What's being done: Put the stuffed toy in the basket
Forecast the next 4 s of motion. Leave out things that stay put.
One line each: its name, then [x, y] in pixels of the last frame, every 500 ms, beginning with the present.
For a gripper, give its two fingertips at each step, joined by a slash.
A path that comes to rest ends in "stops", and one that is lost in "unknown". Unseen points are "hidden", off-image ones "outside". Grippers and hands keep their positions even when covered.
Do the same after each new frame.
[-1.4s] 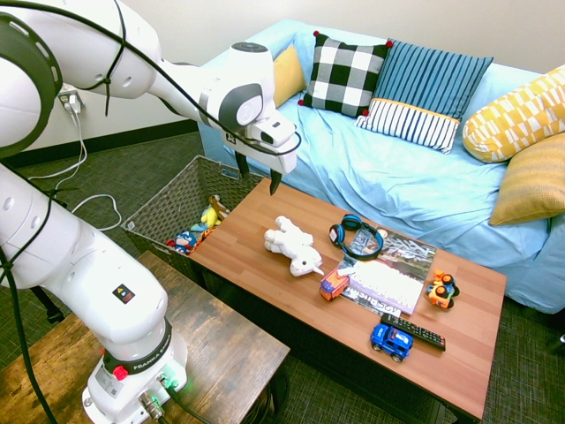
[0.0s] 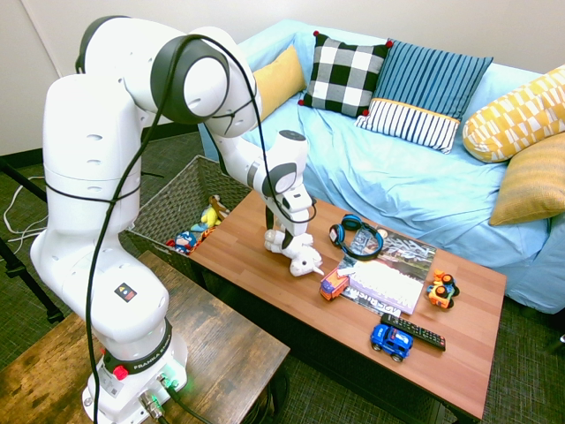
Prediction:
white stuffed unicorn: [293, 246] [294, 245] [295, 243] [294, 238] [267, 197] [239, 162] [209, 160] [197, 167] [197, 168]
robot gripper: [269, 231]/[283, 248] [271, 233]/[281, 248] [273, 234]/[279, 247] [274, 233]/[275, 244] [246, 195]/[249, 205] [219, 164]/[222, 173] [196, 163]/[199, 172] [185, 169]/[188, 178] [185, 170]/[189, 180]

